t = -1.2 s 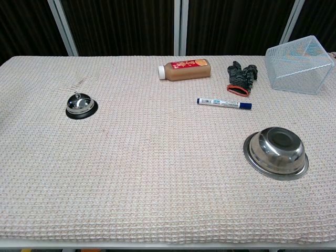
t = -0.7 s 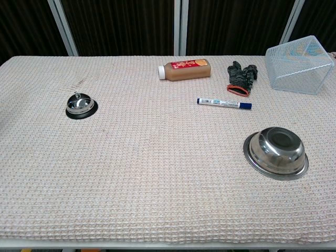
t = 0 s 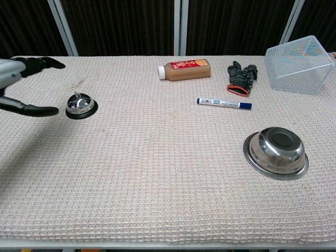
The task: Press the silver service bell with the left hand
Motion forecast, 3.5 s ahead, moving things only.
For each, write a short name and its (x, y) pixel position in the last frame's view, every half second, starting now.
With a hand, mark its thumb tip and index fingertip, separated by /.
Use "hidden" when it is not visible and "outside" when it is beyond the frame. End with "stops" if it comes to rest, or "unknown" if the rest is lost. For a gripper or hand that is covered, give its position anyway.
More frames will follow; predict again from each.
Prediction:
left robot hand: (57, 111)/(65, 67) (89, 121)/(90, 82) (97, 111)/(95, 82) (99, 113)/(95, 88) (98, 121)/(95, 95) (98, 122)/(96, 96) (94, 99)/(91, 72) outside

